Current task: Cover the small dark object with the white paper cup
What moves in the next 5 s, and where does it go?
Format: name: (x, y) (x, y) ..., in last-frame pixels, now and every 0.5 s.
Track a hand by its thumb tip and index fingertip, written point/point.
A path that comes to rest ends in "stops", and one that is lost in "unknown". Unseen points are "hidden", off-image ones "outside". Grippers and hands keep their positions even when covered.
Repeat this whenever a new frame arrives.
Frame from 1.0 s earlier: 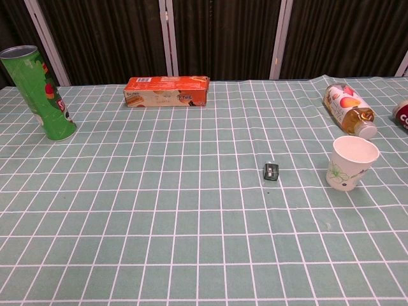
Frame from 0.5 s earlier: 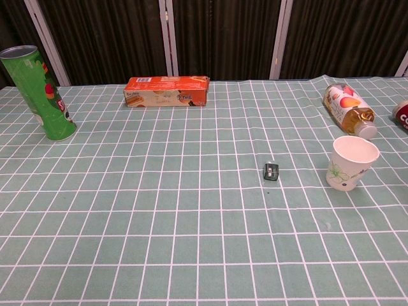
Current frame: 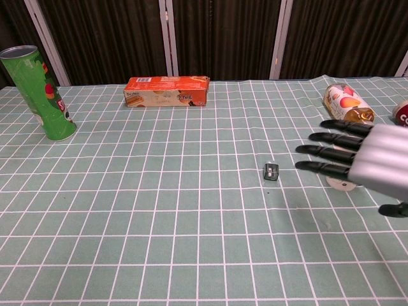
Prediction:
white paper cup: (351, 163) (351, 163) (352, 163) (357, 164) (351, 160) (335, 156) (334, 163) (339, 171) (339, 171) (339, 171) (327, 162)
five-fingered robot hand: (380, 210)/(296, 165) (362, 201)/(284, 178) (376, 196)/(304, 171) (371, 187)/(323, 169) (360, 175)/(317, 156) (335, 174)/(303, 143) (336, 183)/(301, 145) (354, 197)/(296, 142) (358, 204)/(288, 164) (346, 199)/(291, 175) (325, 185)/(288, 164)

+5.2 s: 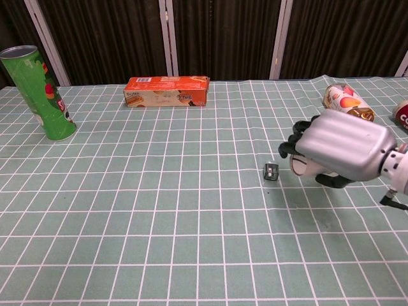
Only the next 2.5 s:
white paper cup: (320, 157) (286, 133) (268, 141) (270, 150) (272, 159) (272, 159)
five-fingered robot hand: (317, 178)/(283, 156) (273, 138)/(261, 110) (254, 143)/(249, 117) (259, 152)/(250, 114) (313, 157)/(292, 89) (386, 150)/(356, 64)

